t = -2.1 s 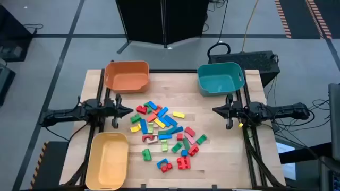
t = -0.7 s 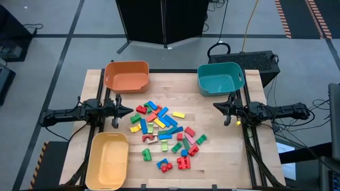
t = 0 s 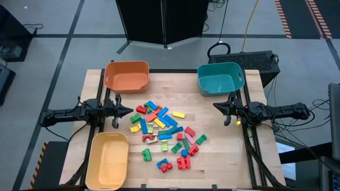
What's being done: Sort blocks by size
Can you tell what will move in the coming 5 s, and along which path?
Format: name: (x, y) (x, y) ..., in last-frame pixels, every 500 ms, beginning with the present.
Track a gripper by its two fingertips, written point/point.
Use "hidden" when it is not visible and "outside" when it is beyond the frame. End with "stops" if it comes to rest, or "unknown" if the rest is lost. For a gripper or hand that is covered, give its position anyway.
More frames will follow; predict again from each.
robot's left gripper: (134, 111)/(134, 111) (133, 111)/(133, 111) (129, 106)/(129, 106) (126, 102)/(126, 102) (131, 101)/(131, 101) (143, 100)/(143, 100) (155, 102)/(155, 102) (158, 102)/(158, 104) (160, 102)/(160, 105) (165, 106)/(165, 110) (166, 110)/(166, 114)
robot's right gripper: (213, 104)/(213, 104) (213, 104)/(213, 104) (216, 101)/(216, 101) (207, 101)/(207, 100) (196, 107)/(196, 103) (192, 120)/(193, 116) (192, 123)/(192, 119) (191, 125)/(191, 121) (190, 127)/(190, 124) (201, 135)/(201, 131) (204, 137)/(203, 132)

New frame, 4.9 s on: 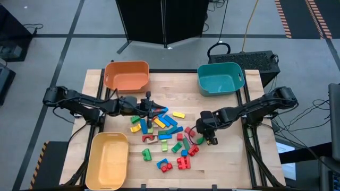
green rectangular block: (201, 140) (201, 140) (201, 140) (201, 140) (201, 140) (203, 129) (205, 116) (206, 102) (207, 92) hidden hidden
robot's left gripper: (166, 109)/(166, 112) (166, 114)/(166, 117) stops
robot's right gripper: (203, 135)/(202, 131) (207, 140)/(205, 131) (207, 141)/(204, 132) (206, 144)/(203, 135) (206, 142)/(204, 137) (207, 140)/(206, 136) (208, 127)/(208, 122) (210, 107)/(211, 103) (212, 89)/(214, 85) (215, 82)/(219, 79) (215, 84)/(219, 82)

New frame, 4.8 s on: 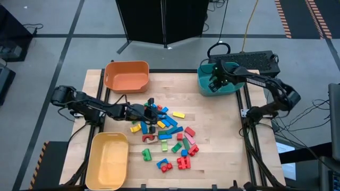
red rectangular block: (190, 132) (190, 132) (190, 132) (190, 132) (190, 132) (190, 132) (190, 132) (190, 132) (190, 131) (190, 128) (192, 121)
robot's right gripper: (216, 84)/(219, 81) (212, 84)/(216, 82) (213, 82)/(217, 78) (215, 87)/(219, 82) (207, 105)/(210, 99) (198, 121)/(200, 115) (190, 131)/(192, 125) (188, 133)/(190, 127) (188, 131)/(191, 126) (189, 131)/(190, 128) (190, 123)/(192, 119)

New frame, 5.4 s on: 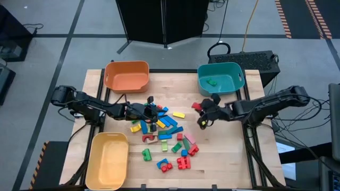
red rectangular block: (197, 107) (204, 90) (209, 80) hidden hidden hidden hidden (215, 83) hidden hidden hidden
robot's left gripper: (167, 112)/(168, 115) (167, 112)/(168, 115) (167, 112)/(168, 116) (167, 112)/(167, 116) (167, 112)/(167, 116) (167, 112)/(167, 115) (167, 112)/(167, 115) (166, 108)/(167, 111) (163, 103)/(164, 106) (158, 101)/(160, 103) (158, 104)/(160, 106)
robot's right gripper: (195, 109)/(197, 105) (202, 91)/(205, 88) (210, 80)/(214, 77) (218, 78)/(221, 76) (215, 84)/(218, 82) (213, 83)/(216, 81) (212, 81)/(218, 77) (205, 79)/(210, 75) (189, 92)/(191, 86) (178, 96)/(178, 90) (174, 100)/(173, 95)

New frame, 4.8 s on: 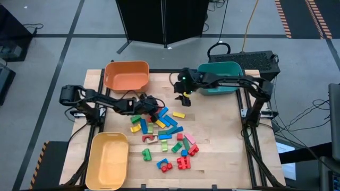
orange-red notched block: (157, 110) (157, 110) (161, 109) (168, 108) (171, 108) stops
blue rectangular block: (163, 112) (163, 112) (164, 112) (170, 114) (173, 115) stops
robot's left gripper: (159, 105)/(160, 108) (157, 105)/(158, 107) (161, 106)/(162, 108) (170, 104)/(171, 106) (172, 104)/(174, 106) (170, 110)/(172, 114) (167, 106)/(171, 114) (168, 107)/(171, 113) stops
robot's right gripper: (175, 99)/(174, 93) (176, 101)/(174, 95) (181, 103)/(180, 98) (183, 105)/(182, 99) (188, 105)/(187, 100) (185, 106)/(184, 100) (185, 106)/(184, 100) (185, 105)/(184, 100) (185, 105)/(184, 100) (183, 108)/(182, 103) (180, 110)/(179, 105)

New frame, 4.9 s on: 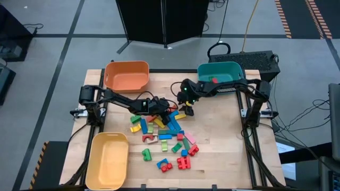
orange-red notched block: (172, 108) (173, 108) (176, 110) (178, 112) (178, 113) (180, 112) (184, 106) (188, 101) (201, 83) (211, 73) (211, 76)
robot's left gripper: (169, 109)/(171, 112) (170, 108)/(172, 111) (173, 109)/(175, 113) (174, 111)/(175, 115) (174, 112)/(175, 116) (176, 112)/(177, 116) (176, 112)/(177, 117) (167, 104)/(170, 110) (162, 103)/(165, 109) stops
robot's right gripper: (179, 110)/(178, 105) (182, 112)/(181, 106) (182, 116)/(180, 110) (180, 112)/(180, 106) (181, 114)/(181, 108) (182, 114)/(181, 108) (182, 114)/(181, 110) (189, 102)/(190, 98) (203, 84)/(205, 80) (211, 77)/(214, 74) (212, 78)/(214, 76)

